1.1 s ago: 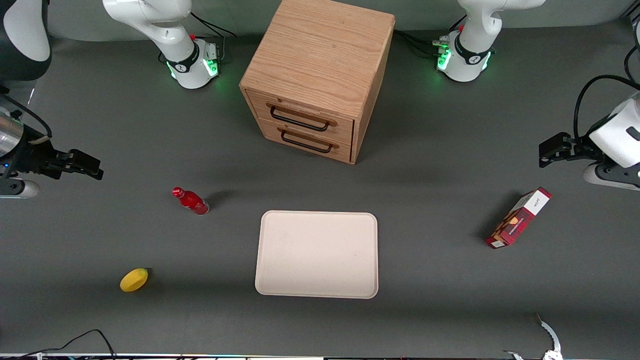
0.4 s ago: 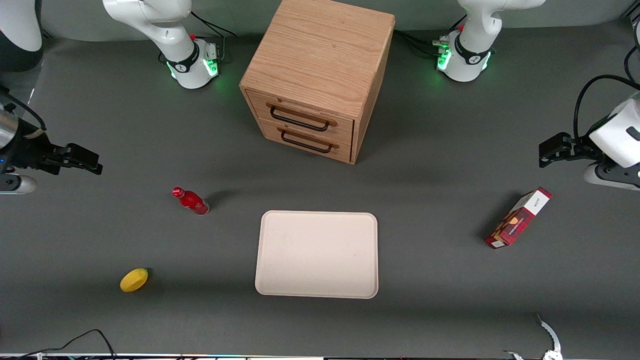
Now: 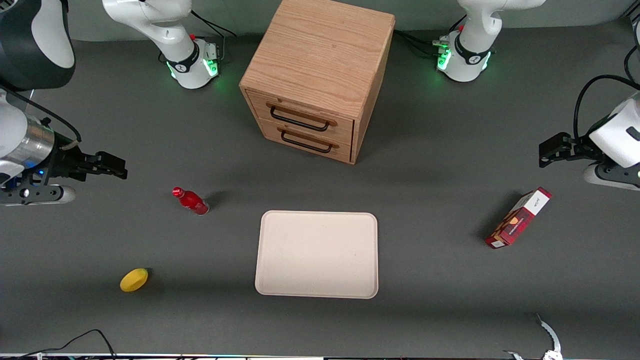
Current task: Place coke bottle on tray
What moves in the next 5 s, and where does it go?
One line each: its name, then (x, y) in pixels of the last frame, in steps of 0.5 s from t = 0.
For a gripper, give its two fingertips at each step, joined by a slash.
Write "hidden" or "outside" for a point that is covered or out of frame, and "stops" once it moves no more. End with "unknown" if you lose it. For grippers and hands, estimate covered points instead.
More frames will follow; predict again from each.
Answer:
red coke bottle: (191, 201) (191, 201) (191, 201) (191, 201) (191, 201) (191, 201) (189, 203) (166, 196) (155, 188) (190, 203) (230, 227)
gripper: (88, 177)/(125, 175) (111, 188)/(145, 187) (145, 195)/(174, 193) (162, 195)/(189, 192) (168, 194)/(191, 191) (176, 194)/(186, 193) (175, 195)/(185, 194) (146, 191)/(157, 190) (112, 173)/(125, 171) (186, 194)/(198, 193) (229, 221)/(240, 220)

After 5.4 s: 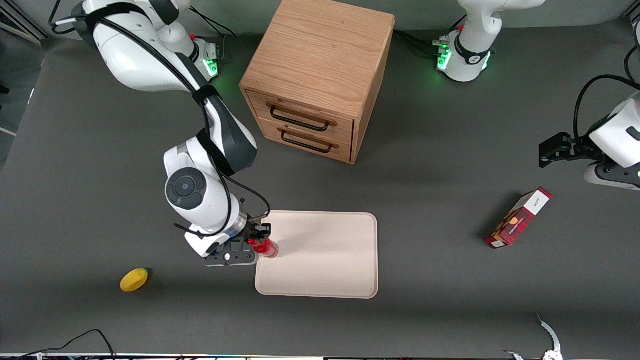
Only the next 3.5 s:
red coke bottle: (265, 248) (265, 259) (266, 264) stops
gripper: (251, 240)/(262, 240) (253, 252)/(264, 251) (253, 256)/(263, 256) (246, 256)/(271, 255) (233, 256)/(265, 254) (193, 223)/(228, 221) (106, 182)/(143, 180) (77, 174)/(116, 173)

